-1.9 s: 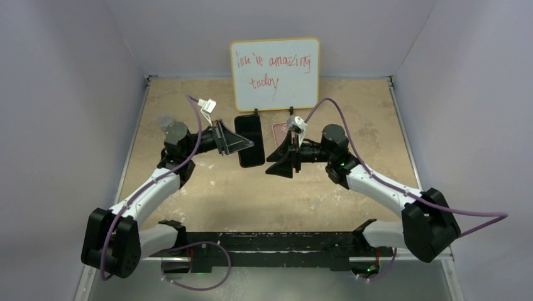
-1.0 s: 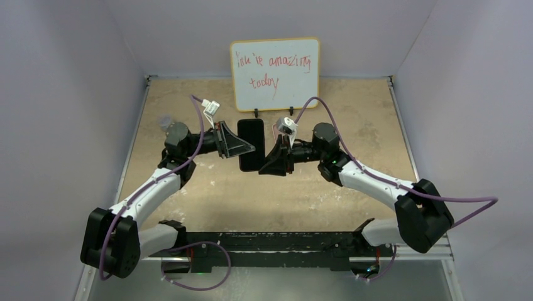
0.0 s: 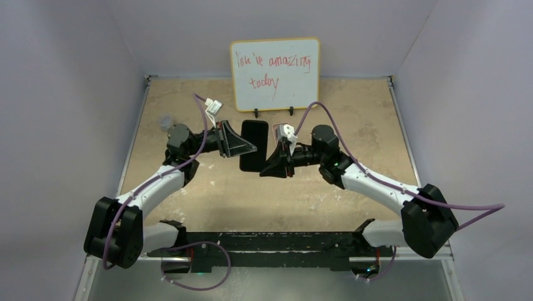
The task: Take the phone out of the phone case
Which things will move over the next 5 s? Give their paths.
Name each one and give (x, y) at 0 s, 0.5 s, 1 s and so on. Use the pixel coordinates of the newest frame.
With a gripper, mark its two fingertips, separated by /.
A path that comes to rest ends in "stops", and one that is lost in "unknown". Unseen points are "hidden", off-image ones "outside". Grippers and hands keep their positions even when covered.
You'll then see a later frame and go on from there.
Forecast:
purple-edged smartphone: (254, 146) (253, 145) (253, 143) (249, 143) (242, 142) (242, 143) (240, 145) (239, 144) (239, 145) stops
black phone case: (254, 146) (253, 145) (253, 143) (249, 143) (242, 142) (242, 143) (240, 145) (239, 144) (239, 145) stops
robot's left gripper: (257, 146)/(257, 147) (257, 145)/(257, 145) (256, 142)/(256, 142) (253, 144)/(252, 143) (243, 139)/(242, 139) (244, 142)/(244, 141) (242, 143)/(242, 142) (241, 143)/(241, 142) (241, 143)/(241, 142) (245, 148)/(244, 147) (244, 146)/(244, 145)
robot's right gripper: (259, 173)/(259, 170) (258, 167)/(258, 167) (263, 176)/(265, 167) (257, 172)/(261, 160) (242, 180)/(248, 168) (239, 172)/(247, 162) (237, 173)/(245, 162) (239, 170)/(246, 160) (240, 168)/(242, 166) (248, 162)/(250, 159) (262, 165)/(270, 159)

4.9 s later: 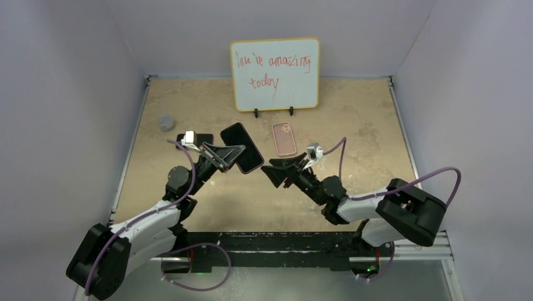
purple-edged smartphone: (242, 148) (239, 145) (238, 143) stops
black phone case: (242, 148) (239, 145) (238, 143) stops
robot's left gripper: (244, 146)/(244, 145) (241, 143)/(241, 142) (240, 142)/(240, 141) (240, 137)/(240, 136) stops
robot's right gripper: (262, 166)/(269, 160) (256, 168)/(261, 158) (250, 165)/(256, 156) (252, 165)/(260, 157) (240, 164)/(247, 155) (238, 164)/(242, 159) (241, 162)/(241, 162) (243, 163)/(246, 158) (239, 169)/(245, 158) (240, 165)/(245, 157) (241, 164)/(242, 162)

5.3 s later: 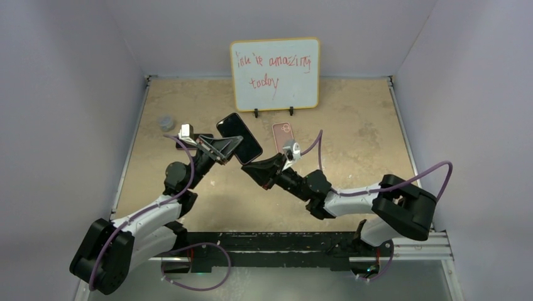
purple-edged smartphone: (240, 139) (242, 142) (238, 141) (235, 139) (234, 138) (236, 141) (242, 150) (244, 150) (247, 146) stops
black phone case: (240, 139) (242, 142) (238, 141) (235, 139) (234, 138) (236, 141) (242, 150) (244, 150) (247, 146) stops
robot's right gripper: (243, 164)/(244, 162) (257, 160)/(262, 156) (269, 155)/(277, 148) (255, 147)/(260, 140) (248, 149)/(252, 144) (247, 148)/(248, 147) (256, 148)/(256, 147) (255, 148)/(258, 145) (261, 164)/(264, 155) (259, 170)/(261, 163) (258, 167)/(258, 164)

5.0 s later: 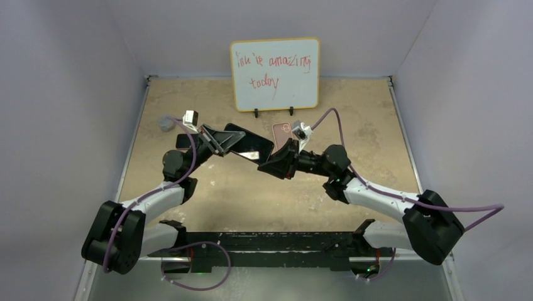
robot's left gripper: (246, 133)/(245, 133) (247, 133)/(246, 132) (246, 130)/(245, 129) (246, 129)/(245, 129) (247, 131)/(247, 131) (249, 140)/(249, 140) (251, 147)/(251, 147) (251, 151)/(251, 151) (251, 152)/(251, 153) (250, 150)/(250, 150) (249, 148)/(248, 149)
robot's right gripper: (258, 167)/(258, 164) (258, 167)/(259, 163) (255, 162)/(256, 161) (256, 160)/(257, 160) (265, 154)/(266, 153) (273, 137)/(274, 137) (277, 137)/(281, 135) (287, 131)/(294, 127) (277, 131)/(280, 127) (272, 129)/(273, 128) (270, 127)/(270, 127)

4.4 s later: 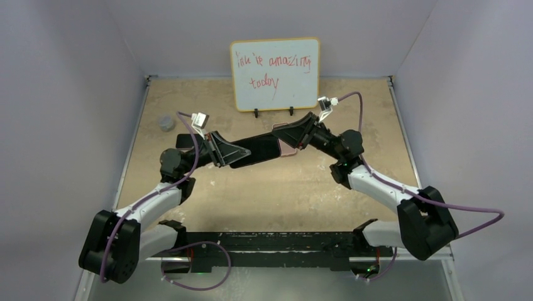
purple-edged smartphone: (254, 150) (253, 149) (252, 149) (254, 146) (256, 147) (258, 150) (261, 150) (262, 151) (260, 156) (258, 161) (263, 168)
black phone case: (254, 150) (253, 149) (252, 147) (253, 144) (256, 145) (259, 149) (262, 150) (263, 151) (261, 156) (259, 161) (264, 168)
robot's left gripper: (251, 150)/(250, 151) (249, 148)/(248, 149) (248, 147)/(248, 149) (250, 148)/(250, 150) (253, 142)/(253, 143) (258, 147)/(257, 147) (258, 148)/(258, 148) (262, 148)/(262, 147) (263, 155)/(266, 153) (247, 155)/(258, 154) (223, 159)/(237, 155)
robot's right gripper: (272, 130)/(273, 128) (271, 127)/(271, 127) (270, 124)/(270, 124) (268, 123)/(268, 123) (269, 121)/(270, 120) (270, 141)/(274, 139) (275, 150)/(281, 147) (274, 152)/(276, 151) (273, 161)/(274, 161) (269, 164)/(269, 164) (274, 170)/(274, 170)

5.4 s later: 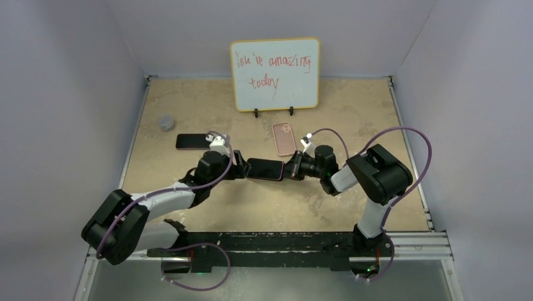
robot's left gripper: (234, 164)/(248, 164) (253, 162)/(268, 172) (264, 161)/(280, 172) (271, 154)/(287, 164) (267, 156)/(283, 164) (268, 161)/(282, 171) (270, 163)/(285, 173) (270, 159)/(284, 169) (268, 161)/(281, 170) (265, 156)/(278, 165) (263, 155)/(275, 162)

